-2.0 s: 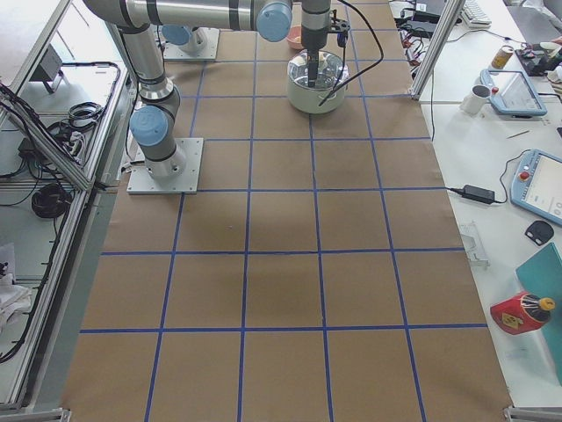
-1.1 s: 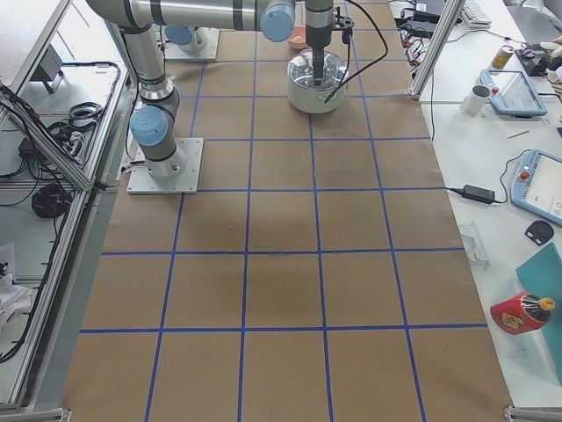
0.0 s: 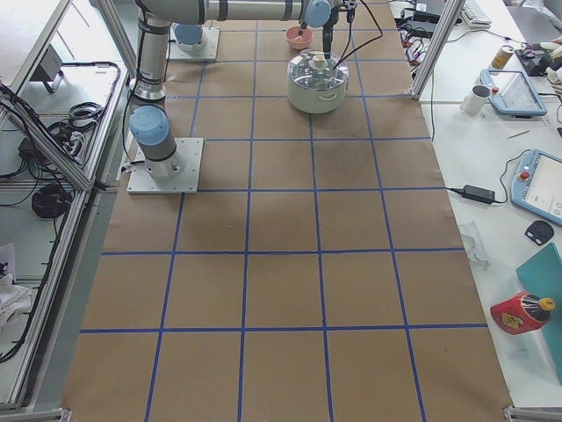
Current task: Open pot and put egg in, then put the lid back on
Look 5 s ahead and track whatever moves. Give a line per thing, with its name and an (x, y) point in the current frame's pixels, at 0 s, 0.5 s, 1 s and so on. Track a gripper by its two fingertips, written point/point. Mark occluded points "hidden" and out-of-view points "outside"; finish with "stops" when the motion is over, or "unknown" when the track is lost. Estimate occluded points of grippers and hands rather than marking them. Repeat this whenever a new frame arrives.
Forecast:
glass pot lid: (318, 69) (318, 69) (318, 69) (318, 68) (318, 67) (317, 62) (317, 69) (317, 83) (317, 88) (318, 93) (318, 94)
robot's left gripper: (299, 28)/(299, 37) (297, 30)/(298, 40) (298, 32)/(299, 42) (300, 34)/(301, 44) (298, 37)/(299, 47) (297, 39)/(298, 48) (297, 42)/(298, 47) (300, 32)/(301, 38) (312, 18)/(312, 23) (320, 36)/(322, 41) (320, 67)/(322, 73)
robot's right gripper: (329, 44)/(328, 59) (325, 51)/(323, 65) (323, 54)/(322, 67) (322, 59)/(322, 66) (322, 57)/(322, 65) (322, 47)/(322, 55) (321, 53)/(321, 62) (325, 73)/(327, 83) (325, 78)/(327, 87) stops

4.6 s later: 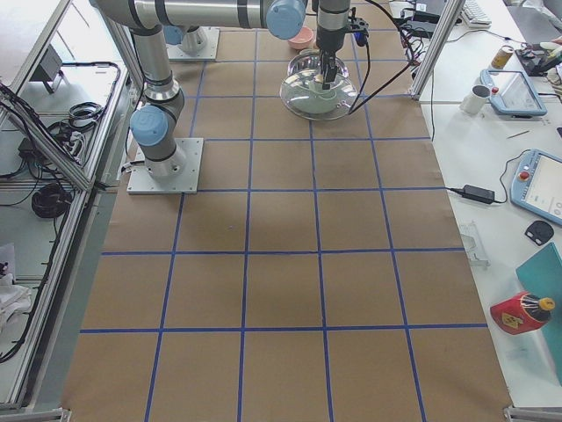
glass pot lid: (318, 94) (318, 94) (318, 94) (318, 94) (318, 94) (315, 83) (315, 72) (317, 60) (317, 61) stops
robot's left gripper: (320, 42)/(322, 47) (319, 70)/(321, 75) (314, 78)/(316, 84) (314, 76)/(317, 83) (311, 52)/(314, 62) (295, 18)/(295, 29) outside/(294, 9) outside stops
robot's right gripper: (324, 79)/(326, 89) (324, 79)/(326, 89) (324, 79)/(326, 89) (324, 79)/(326, 89) (324, 79)/(326, 89) (322, 74)/(324, 83) (322, 57)/(322, 66) (322, 48)/(321, 56) (320, 47)/(319, 55) (320, 51)/(319, 59) (320, 53)/(319, 61)

